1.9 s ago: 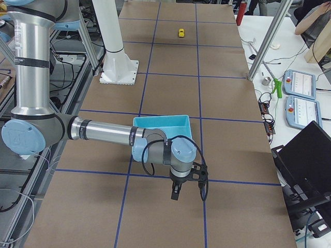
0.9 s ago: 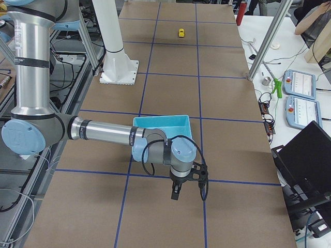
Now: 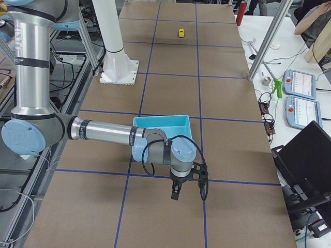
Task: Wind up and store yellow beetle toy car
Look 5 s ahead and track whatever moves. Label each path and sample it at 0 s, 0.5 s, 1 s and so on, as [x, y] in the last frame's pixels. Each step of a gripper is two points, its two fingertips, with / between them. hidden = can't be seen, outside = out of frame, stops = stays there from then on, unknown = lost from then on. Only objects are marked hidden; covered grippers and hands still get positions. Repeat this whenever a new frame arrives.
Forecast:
robot's left gripper: outside outside outside outside outside [187, 7]/[179, 8] [187, 16]/[178, 17] [183, 25]/[173, 25] [181, 26]/[172, 26] [182, 27]/[173, 27] [184, 29]/[175, 29]

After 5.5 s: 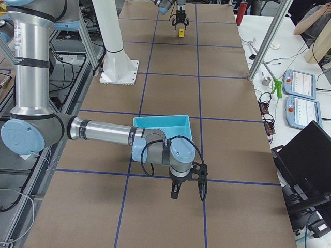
yellow beetle toy car: [182, 33] [182, 33] [181, 33] [181, 32] [183, 32] [185, 33] [183, 39] [182, 43] stops
robot's left gripper: [185, 30]/[176, 30] [186, 32]/[177, 32] [185, 33]/[178, 32] [183, 33]/[179, 33] [186, 32]/[182, 32] [189, 34]/[184, 34] [186, 41]/[181, 41] [185, 45]/[180, 44] stops

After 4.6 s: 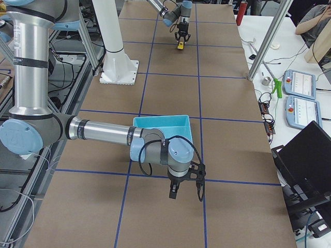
yellow beetle toy car: [181, 45] [181, 45] [181, 44] [180, 44] [180, 43] [180, 42] [180, 42] [180, 41] [179, 44] [176, 57] [172, 76]
robot's left gripper: [184, 46]/[179, 46] [184, 46]/[179, 45] [184, 45]/[179, 44] [184, 44]/[179, 44] [183, 44]/[179, 43] [183, 43]/[179, 42] [183, 42]/[179, 42] [183, 42]/[179, 42] [184, 42]/[177, 41] [186, 41]/[177, 40] [189, 37]/[180, 36]

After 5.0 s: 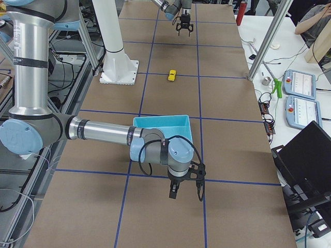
yellow beetle toy car: [172, 75] [171, 82] [169, 89] [168, 94] stops
robot's left gripper: [189, 37]/[180, 36] [194, 29]/[185, 29] [196, 12]/[188, 14] outside outside outside outside outside outside stops
robot's right gripper: [177, 175]/[173, 194] [177, 175]/[173, 194] [177, 175]/[173, 194] [178, 170]/[175, 189] [185, 149]/[186, 167] [193, 119]/[200, 133] [189, 101]/[198, 112] [183, 95]/[193, 104] [181, 86]/[194, 90] [170, 82]/[183, 84] [164, 87]/[176, 88]

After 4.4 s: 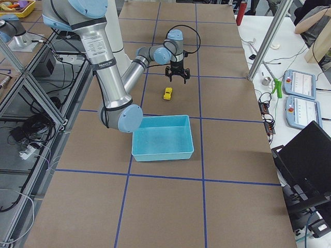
yellow beetle toy car: [168, 94] [168, 94] [168, 94] [168, 94] [168, 94] [168, 94] [170, 92] [173, 89] [177, 96] [180, 107] [179, 120]
robot's right gripper: [171, 82]/[184, 84] [164, 86]/[177, 88] [160, 90]/[172, 91] [160, 93]/[172, 94] [162, 95]/[174, 95] [163, 95]/[175, 96] [166, 96]/[172, 96] [168, 92]/[175, 93] [178, 91]/[185, 92] [181, 104]/[188, 107] [170, 124]/[177, 130]

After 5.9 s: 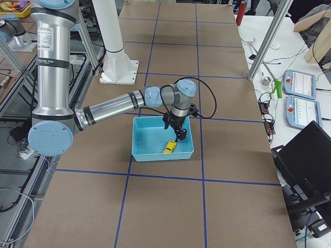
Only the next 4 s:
robot's right gripper: [166, 130]/[176, 142] [173, 149]/[178, 167] [174, 164]/[171, 184] [173, 168]/[170, 188] stops

